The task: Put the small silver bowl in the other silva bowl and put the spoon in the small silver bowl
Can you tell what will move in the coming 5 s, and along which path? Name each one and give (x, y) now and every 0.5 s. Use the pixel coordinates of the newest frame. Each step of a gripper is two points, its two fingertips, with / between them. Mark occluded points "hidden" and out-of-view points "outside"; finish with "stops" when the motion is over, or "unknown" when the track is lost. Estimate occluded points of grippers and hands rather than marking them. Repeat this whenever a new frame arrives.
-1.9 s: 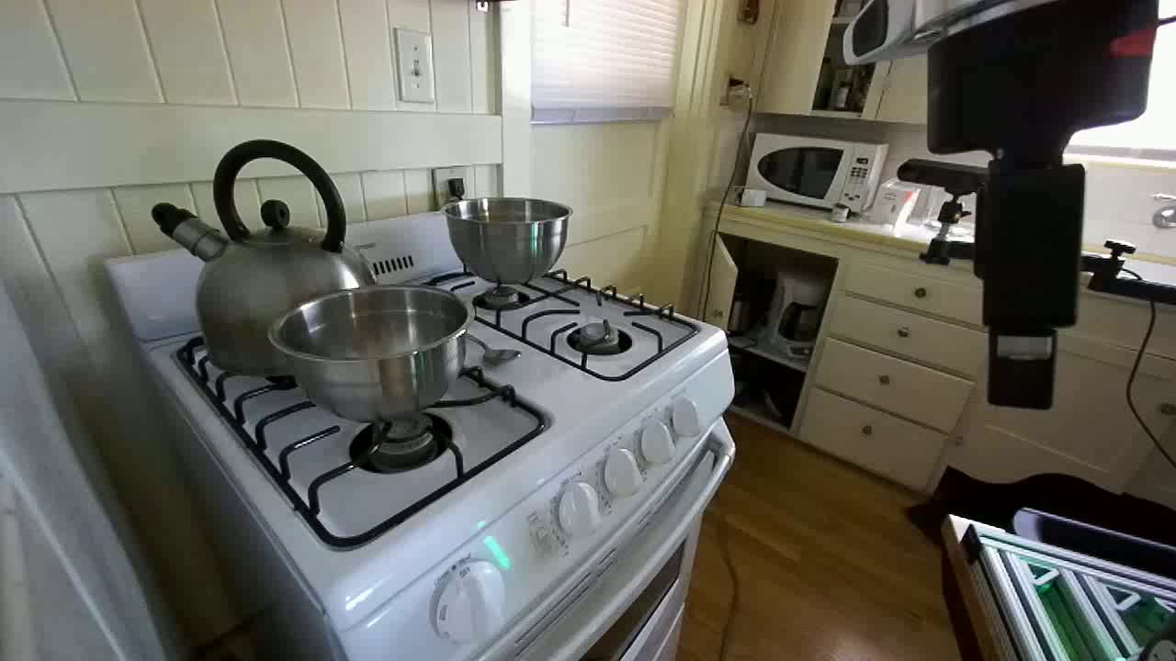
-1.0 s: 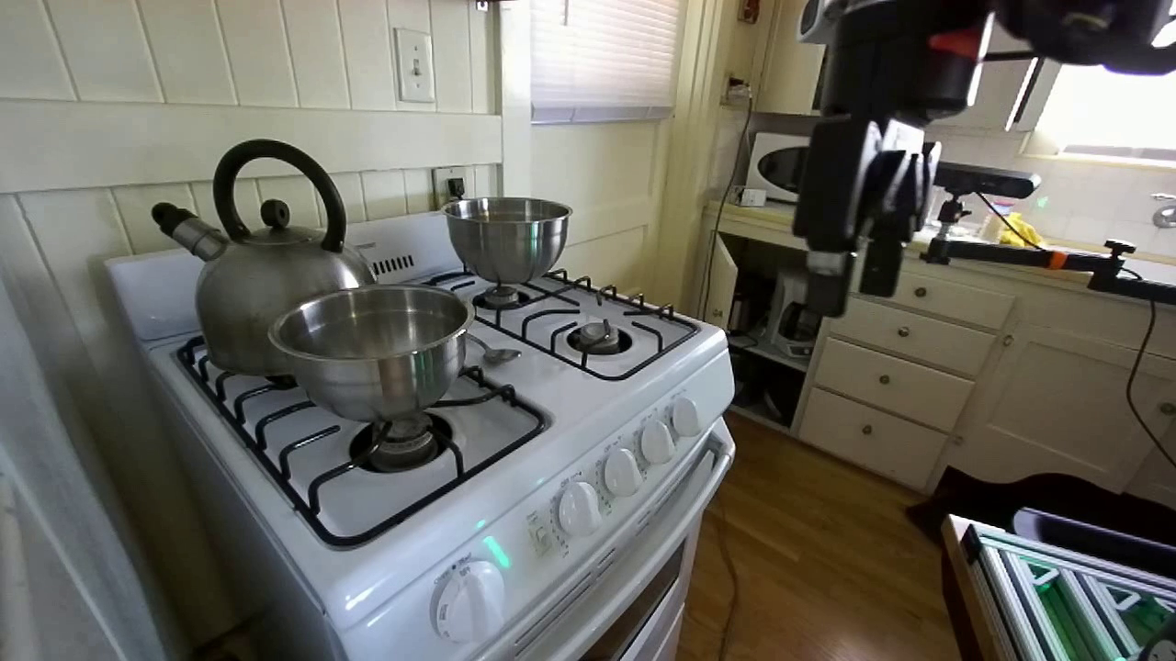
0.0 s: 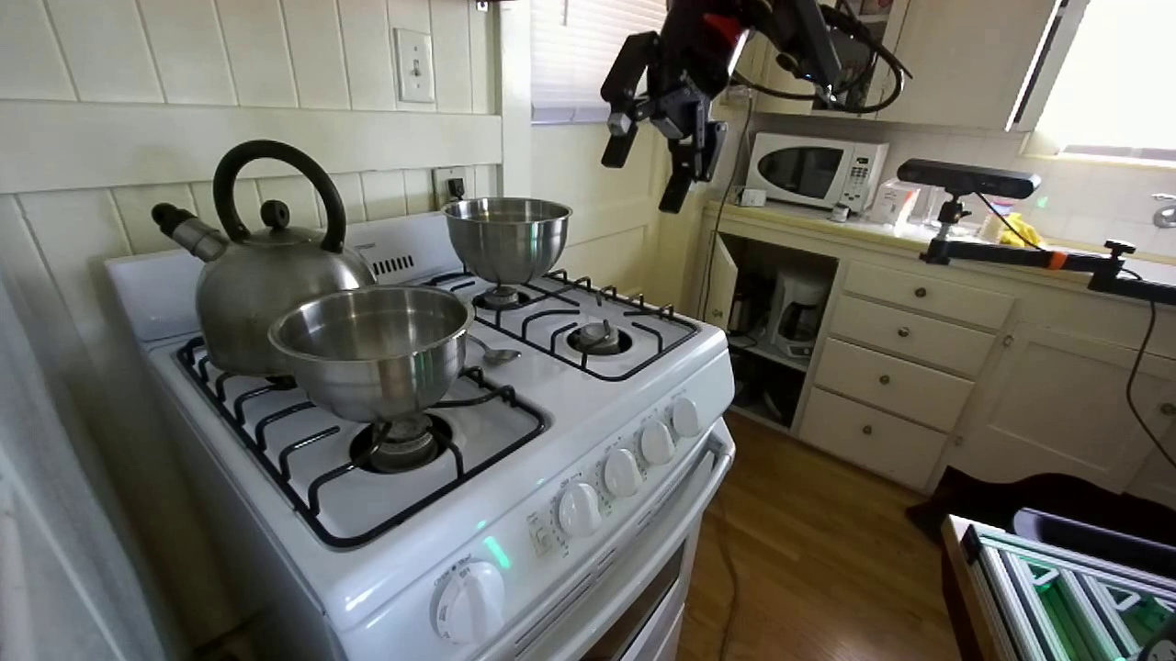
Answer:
small silver bowl: (373, 351) (373, 351) (373, 351) (373, 351) (373, 351) (373, 351) (373, 351) (376, 328) (454, 174) (572, 159) (587, 145)
gripper: (667, 214)/(615, 174) (651, 221)/(597, 185) (572, 260)/(513, 236) (518, 280)/(455, 264) (493, 302)/(428, 298) (480, 319)/(430, 320) (457, 321)/(444, 322) (454, 307)/(448, 307) (528, 172)/(521, 169) (646, 159)/(641, 157) (641, 157)/(636, 153)

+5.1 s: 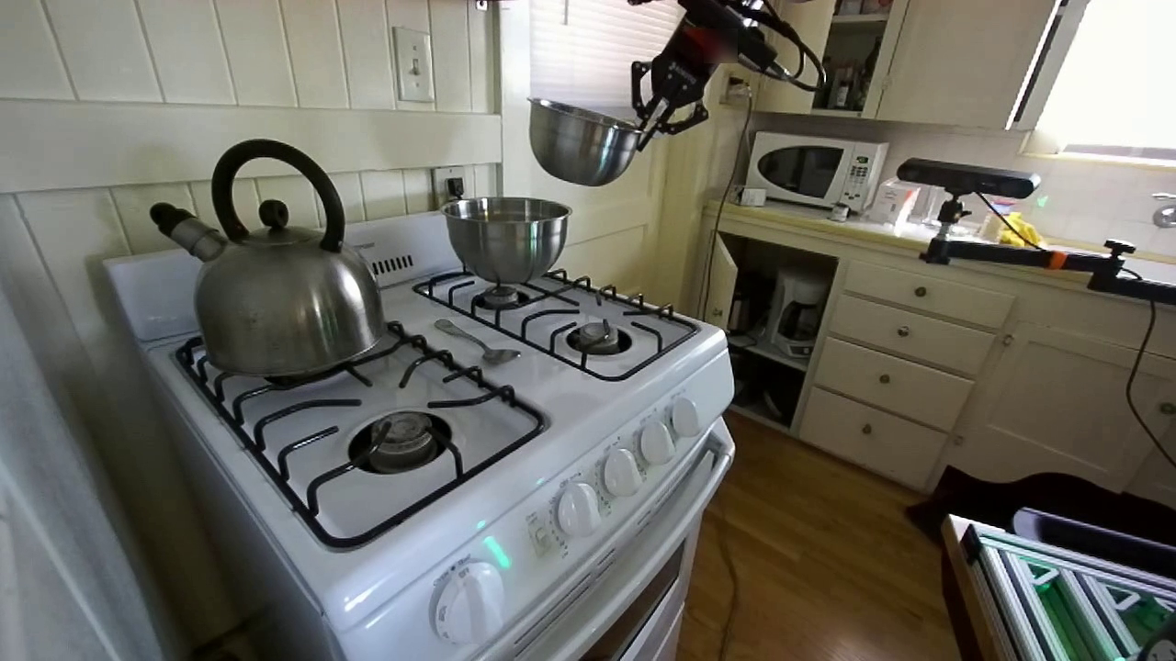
small silver bowl: (584, 141) (559, 136) (533, 142) (520, 164) (510, 186) (508, 201) (505, 219) (506, 228) stops
gripper: (638, 153)/(633, 150) (603, 149)/(598, 146) (582, 154)/(577, 151) (570, 170)/(565, 167) (570, 193)/(565, 191) (557, 196)/(552, 193) (556, 218)/(551, 216) (556, 223)/(551, 221) (553, 231)/(548, 229) (564, 218)/(536, 206) (571, 187)/(522, 161)

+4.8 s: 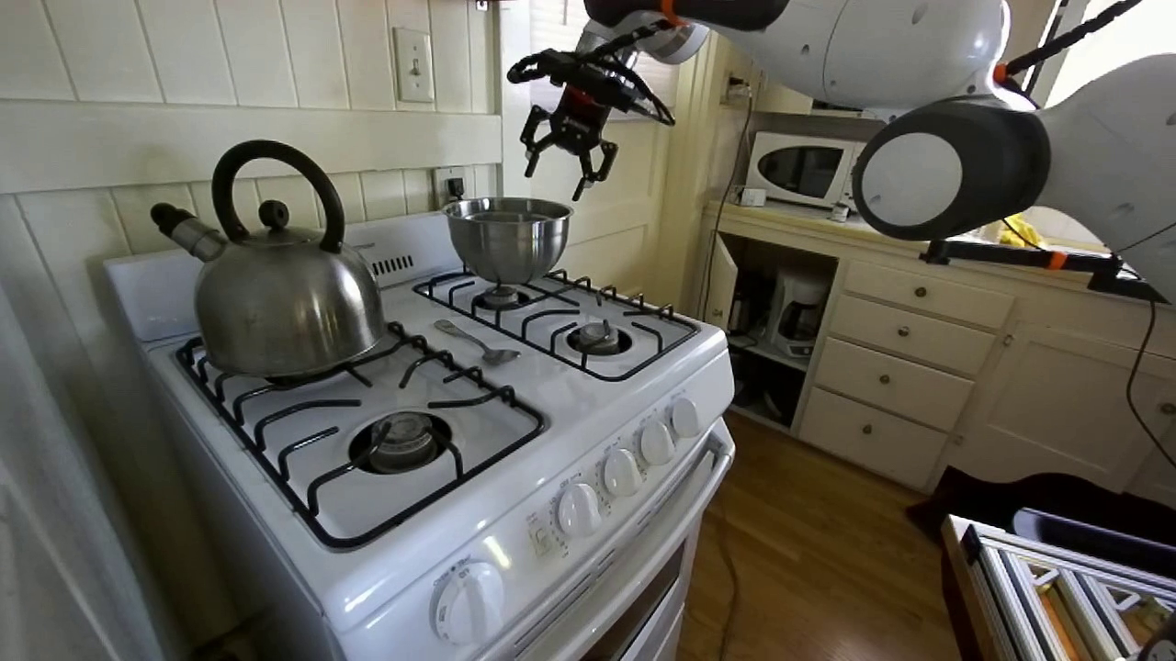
metal spoon: (478, 343) (478, 343) (478, 343) (478, 343) (478, 343) (478, 343) (478, 343) (476, 339) (472, 327) (467, 316) (474, 283)
gripper: (574, 202)/(530, 181) (546, 172)/(490, 143) (519, 207)/(449, 187) (533, 227)/(466, 216) (519, 269)/(459, 266) (525, 314)/(468, 320) (513, 306)/(458, 314) (503, 331)/(450, 343) (495, 338)/(472, 344) (487, 336)/(481, 338) (453, 267)/(446, 268)

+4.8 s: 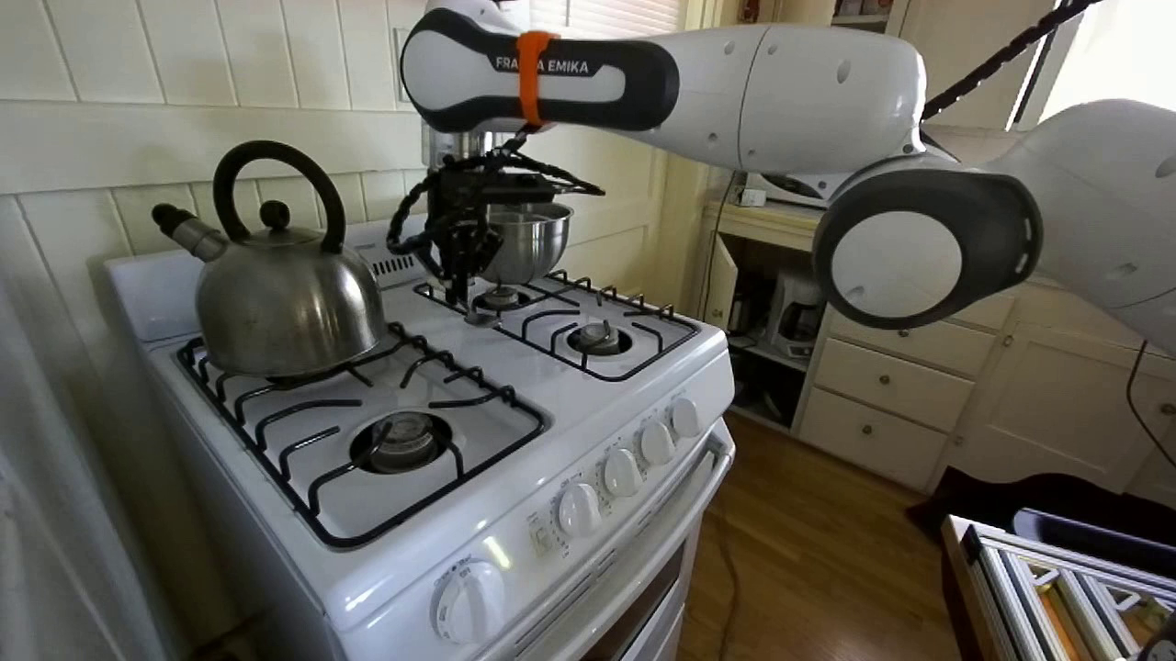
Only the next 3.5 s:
metal spoon: (465, 308) (487, 244) (510, 179) (538, 200) hidden hidden (555, 217) (555, 217)
gripper: (461, 302)/(455, 303) (455, 209)/(448, 209) (509, 161)/(503, 160) (550, 203)/(545, 203) (571, 212)/(566, 212) (588, 199)/(560, 202) (572, 172)/(522, 175) (507, 128)/(444, 131)

